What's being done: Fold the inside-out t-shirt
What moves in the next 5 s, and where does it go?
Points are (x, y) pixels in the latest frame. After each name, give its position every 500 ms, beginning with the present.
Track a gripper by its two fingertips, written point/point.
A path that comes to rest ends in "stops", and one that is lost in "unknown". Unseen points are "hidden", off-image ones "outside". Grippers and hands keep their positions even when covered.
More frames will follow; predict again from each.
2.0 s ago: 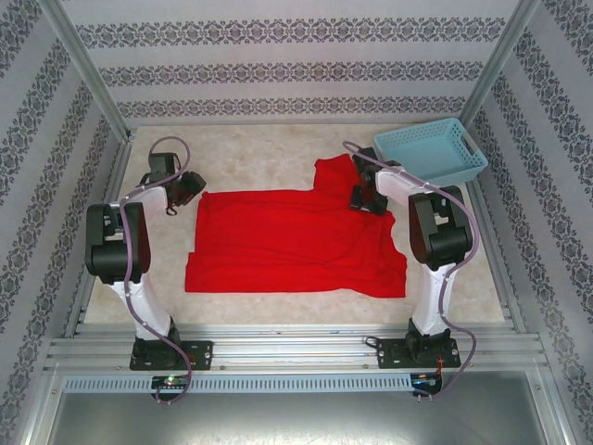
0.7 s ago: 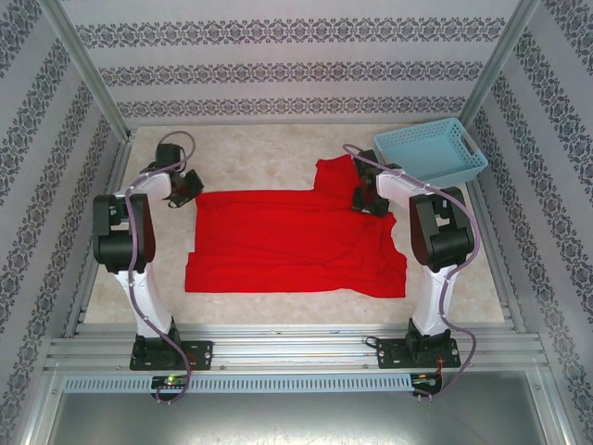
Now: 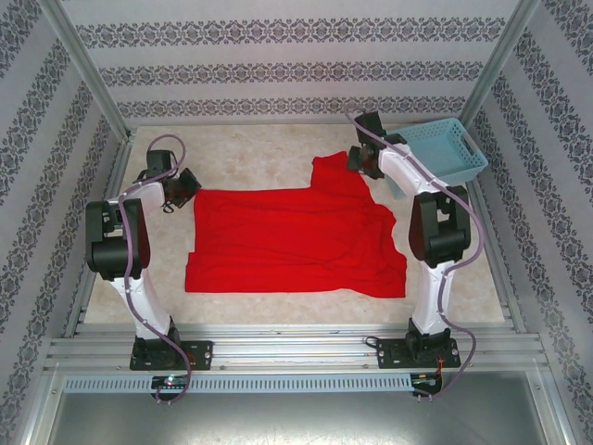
red t-shirt: (298, 236) (298, 236) (298, 235) (297, 231) (294, 230) (295, 240) (296, 247) stops
robot's left gripper: (196, 187)/(197, 187) (199, 183)/(199, 183) (202, 179)/(202, 179) (187, 180)/(187, 180) (184, 174)/(184, 174) (190, 197)/(190, 197) (189, 212)/(189, 212) (178, 249)/(187, 235) (195, 207)/(216, 197) (192, 221)/(207, 216) (173, 225)/(180, 221)
robot's right gripper: (355, 166)/(370, 170) (346, 152)/(359, 155) (347, 158)/(348, 158) (366, 132)/(367, 132) (362, 146)/(363, 146) (373, 184)/(373, 184) (380, 225)/(380, 225) (375, 249)/(392, 253) (349, 213)/(369, 216) (342, 230)/(361, 234) (347, 228)/(364, 234)

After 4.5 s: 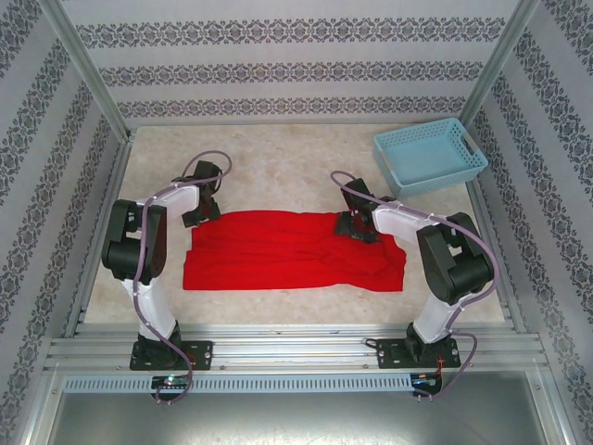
robot's left gripper: (191, 221)/(207, 217) (173, 224)/(180, 221) (203, 223)/(213, 220) (192, 222)/(192, 222) (192, 212)/(197, 209) (194, 196)/(213, 189) (206, 213)/(206, 212) (179, 212)/(190, 206) (175, 210)/(193, 201) (188, 240)/(206, 232) (187, 239)/(203, 230)
robot's right gripper: (342, 230)/(361, 235) (347, 228)/(364, 234) (350, 231)/(368, 238) (354, 231)/(372, 238) (356, 231)/(374, 237) (356, 229)/(375, 235) (363, 232)/(382, 238) (368, 226)/(391, 235) (366, 233)/(395, 244) (358, 234)/(379, 240) (364, 236)/(365, 236)

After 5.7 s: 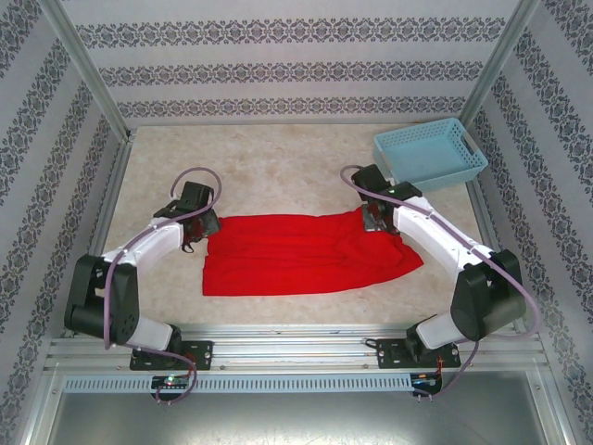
red t-shirt: (308, 252) (298, 250) (279, 252) (266, 254) (261, 256) (258, 256) (258, 256) (256, 256) (261, 255) (279, 252) (296, 249)
robot's left gripper: (193, 231)/(211, 224) (214, 243)/(229, 239) (207, 252)/(219, 248) (218, 252)/(224, 249) (213, 260)/(219, 257) (200, 255)/(212, 249) (237, 254)/(249, 253) (214, 262)/(214, 262) (202, 286)/(202, 286) (230, 257)/(236, 256) (226, 243)/(248, 240)
robot's right gripper: (385, 220)/(385, 220) (371, 200)/(372, 200) (302, 213)/(302, 213) (258, 218)/(259, 218) (237, 217)/(239, 217) (246, 217)/(267, 213) (273, 222)/(292, 220) (286, 233)/(302, 232) (292, 234)/(308, 234) (332, 248)/(345, 250) (322, 227)/(337, 230)

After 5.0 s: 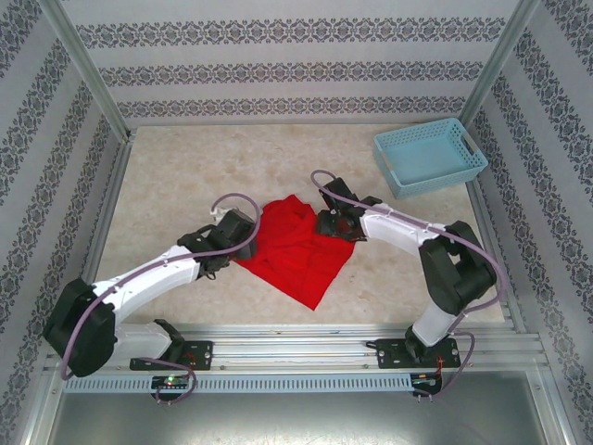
red t-shirt: (296, 249) (296, 249) (293, 258) (292, 258) (292, 259) (290, 257) (288, 254) (287, 253) (287, 253) (287, 258) (287, 267)
robot's left gripper: (226, 243)/(248, 241) (239, 254)/(241, 254) (227, 245)/(235, 244) (227, 239)/(244, 237) (236, 231)/(237, 231) (230, 220)/(230, 220) (224, 216)/(229, 215) (204, 227)/(228, 219) (227, 248)/(245, 241) (231, 246)/(239, 243) (243, 240)/(243, 240)
robot's right gripper: (322, 227)/(337, 230) (328, 238)/(340, 240) (331, 256)/(343, 259) (309, 216)/(327, 218) (314, 210)/(314, 210) (306, 194)/(306, 194) (297, 192)/(297, 191) (300, 201)/(322, 198) (294, 216)/(316, 213) (294, 218)/(303, 217) (311, 238)/(312, 238)

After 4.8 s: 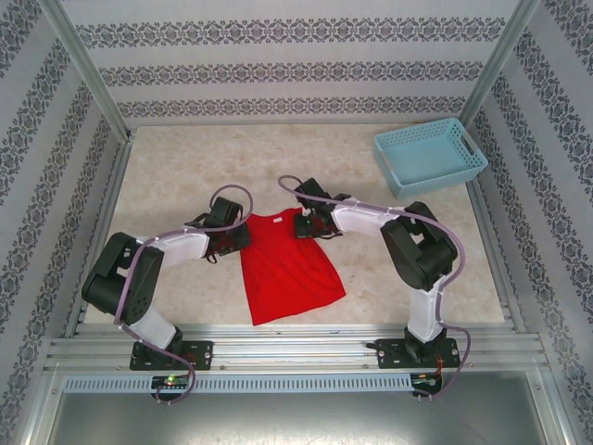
red t-shirt: (287, 266) (283, 238) (278, 189) (287, 233) (283, 239) (286, 239) (286, 240) (286, 240) (272, 235) (251, 225) (230, 211)
robot's left gripper: (245, 240)/(245, 240) (241, 222)/(241, 222) (230, 140)/(230, 140) (255, 242)/(256, 242) (240, 238)/(240, 238) (234, 238)/(244, 235) (237, 235)/(257, 232) (240, 255)/(257, 251) (257, 249)/(281, 246) (261, 245)/(285, 241) (199, 215)/(222, 206)
robot's right gripper: (301, 231)/(302, 231) (314, 223)/(314, 223) (311, 142)/(312, 142) (323, 237)/(323, 237) (314, 224)/(314, 224) (314, 226)/(326, 226) (306, 230)/(325, 226) (306, 241)/(325, 241) (327, 236)/(352, 244) (353, 232)/(377, 245) (356, 231)/(380, 245)

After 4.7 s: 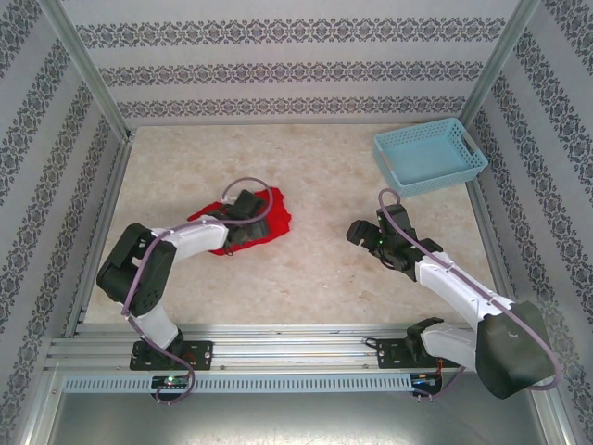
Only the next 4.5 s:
red t-shirt: (242, 222) (222, 204) (202, 187) (183, 170) (178, 168) stops
robot's left gripper: (236, 234)/(259, 228) (194, 210)/(222, 200) (193, 231)/(220, 217) (170, 195)/(191, 186) (156, 196)/(178, 187) (177, 181)/(213, 173) (170, 212)/(205, 208) (160, 208)/(193, 205) (168, 212)/(200, 210) (168, 211)/(200, 208)
robot's right gripper: (353, 232)/(377, 246) (357, 230)/(381, 244) (356, 230)/(380, 244) (363, 231)/(388, 246) (367, 231)/(391, 246) (377, 200)/(407, 212) (393, 196)/(428, 203) (384, 211)/(417, 211) (385, 204)/(417, 205) (386, 203)/(418, 204)

